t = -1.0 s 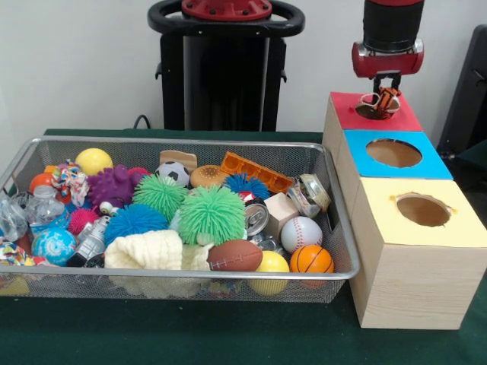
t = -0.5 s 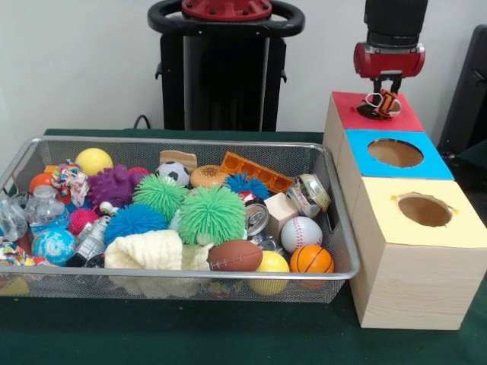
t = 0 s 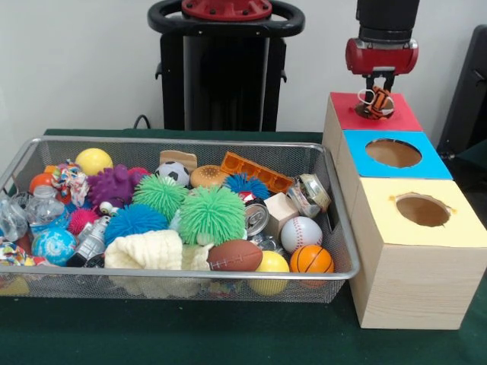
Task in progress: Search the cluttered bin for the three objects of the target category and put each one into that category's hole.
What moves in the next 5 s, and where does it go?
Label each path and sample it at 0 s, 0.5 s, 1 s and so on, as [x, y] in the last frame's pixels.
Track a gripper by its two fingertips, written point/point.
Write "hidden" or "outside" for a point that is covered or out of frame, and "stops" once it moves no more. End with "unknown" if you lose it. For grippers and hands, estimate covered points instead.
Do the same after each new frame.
gripper: [372, 114]/[370, 114] [370, 114]/[368, 114] [369, 114]/[367, 114] [374, 113]/[360, 113] [377, 114]/[354, 114] [380, 114]/[355, 115] [392, 109]/[367, 111] [398, 102]/[373, 106] [401, 100]/[377, 103] [398, 97]/[374, 100] [390, 97]/[365, 100]

